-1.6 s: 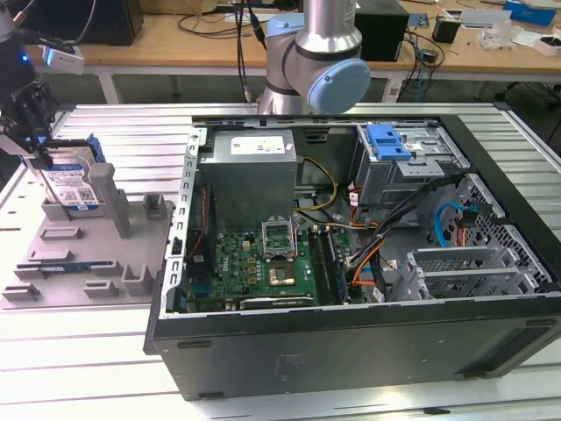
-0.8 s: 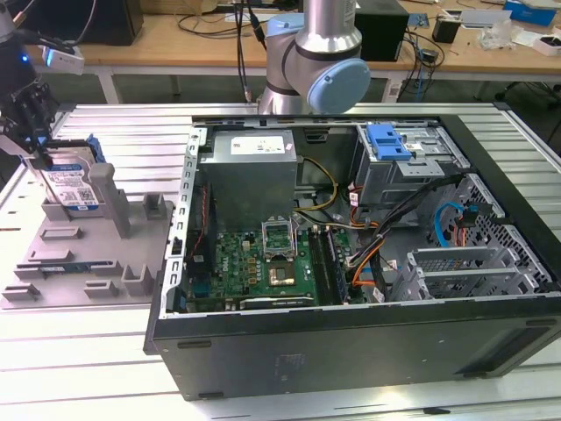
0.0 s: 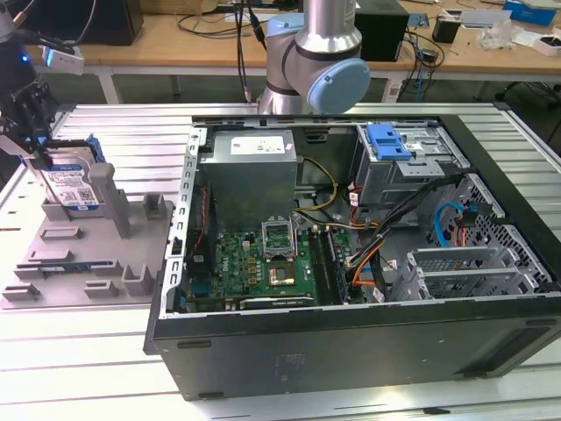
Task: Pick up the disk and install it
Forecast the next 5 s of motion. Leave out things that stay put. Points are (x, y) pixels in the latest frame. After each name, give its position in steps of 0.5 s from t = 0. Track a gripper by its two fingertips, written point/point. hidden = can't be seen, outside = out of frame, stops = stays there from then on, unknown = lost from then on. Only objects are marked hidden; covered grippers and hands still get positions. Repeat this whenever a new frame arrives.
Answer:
hard drive in blue caddy: (72, 180) (71, 178) (69, 175) (64, 166) (60, 158) (56, 150) (52, 142) (47, 130) (41, 116) (34, 101) (27, 86)
gripper: (56, 160)/(50, 171) (56, 160)/(50, 170) (54, 156)/(47, 166) (48, 145)/(41, 156) (43, 136)/(36, 146) (39, 129)/(32, 139) (32, 116)/(24, 126) (25, 103)/(17, 114) (18, 89)/(9, 99) (9, 74)/outside (1, 58)/outside

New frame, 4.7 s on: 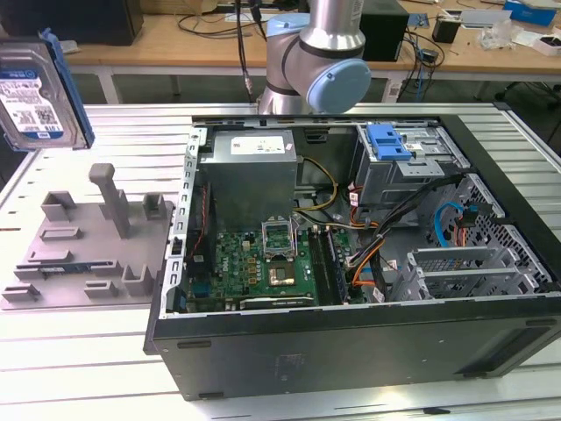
hard drive in blue caddy: (31, 95) (24, 81) (18, 67) (12, 53) (10, 47) (10, 47) (10, 47) (10, 47) (12, 47) (20, 51) (28, 54)
gripper: (6, 67)/outside outside outside outside outside outside outside outside outside outside outside

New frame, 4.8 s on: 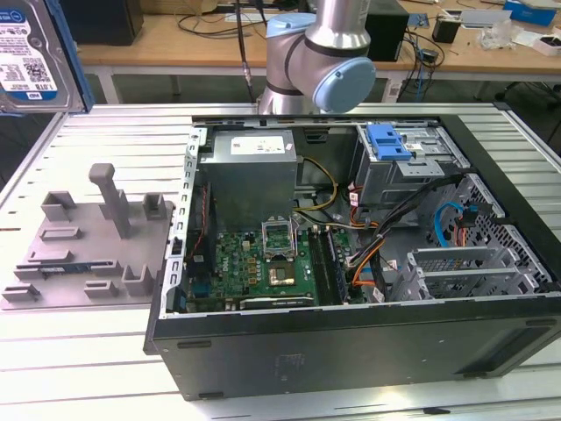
hard drive in blue caddy: (25, 53) (33, 56) (41, 60) (49, 64) (60, 68) (78, 73) (96, 78) (114, 83) (140, 90) (166, 96) (192, 102)
gripper: outside outside (3, 21)/outside (16, 27)/(4, 37) (34, 33)/(22, 43) (52, 39)/(41, 50) (71, 45)/(61, 56) (92, 50)/(83, 63) (115, 57)/(107, 70) (137, 62)/(131, 76) (177, 71)/(173, 86)

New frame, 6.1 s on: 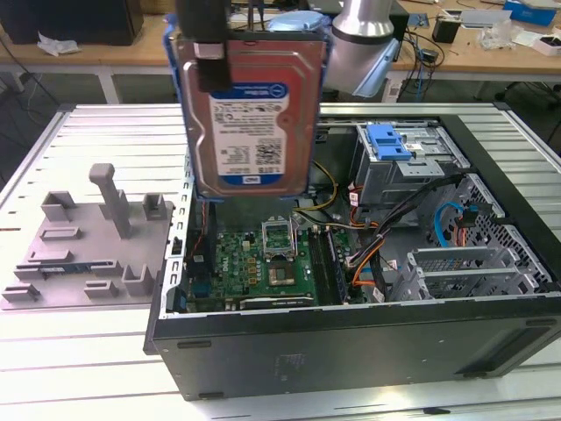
hard drive in blue caddy: (251, 116) (287, 123) (324, 130) (361, 135) (390, 139) (398, 140) stops
gripper: (236, 85)/(236, 102) (266, 91)/(268, 108) (301, 97)/(305, 115) (341, 103)/(348, 122) (365, 107)/(374, 126) stops

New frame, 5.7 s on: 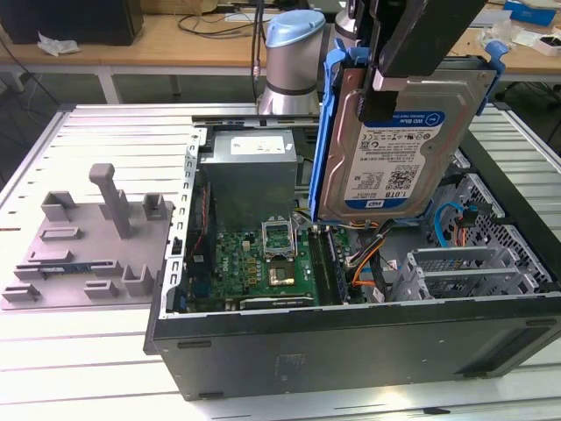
hard drive in blue caddy: (399, 140) (402, 141) (410, 142) (432, 144) (453, 146) (473, 148) (490, 151) (504, 153) (518, 155) (532, 158) (543, 160)
gripper: (367, 106)/(376, 127) (368, 107)/(377, 127) (378, 108)/(388, 128) (397, 110)/(408, 131) (421, 112)/(433, 133) (442, 113)/(456, 134) (466, 115)/(482, 136) (484, 117)/(501, 138) (496, 119)/(514, 141) (508, 122)/(527, 143) (517, 124)/(537, 146)

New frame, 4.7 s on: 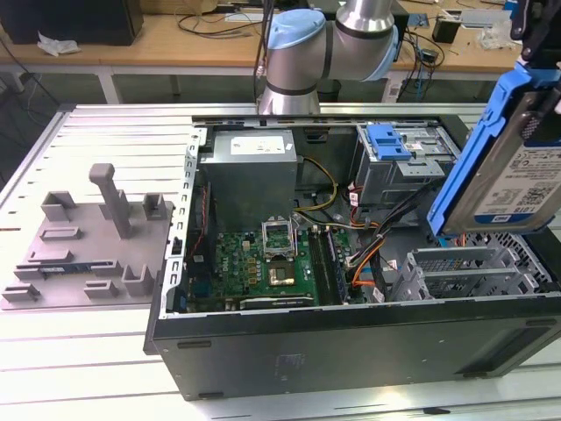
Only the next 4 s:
hard drive in blue caddy: (537, 159) (547, 161) (549, 164) (546, 165) (543, 166) (540, 165) (536, 165) (534, 167) (531, 169)
gripper: (513, 123)/(531, 144) (520, 126)/(539, 147) (520, 129)/(539, 150) (517, 131)/(535, 152) (513, 132)/(532, 153) (510, 131)/(527, 152) (507, 132)/(524, 153) (505, 134)/(521, 155) (503, 137)/(519, 158)

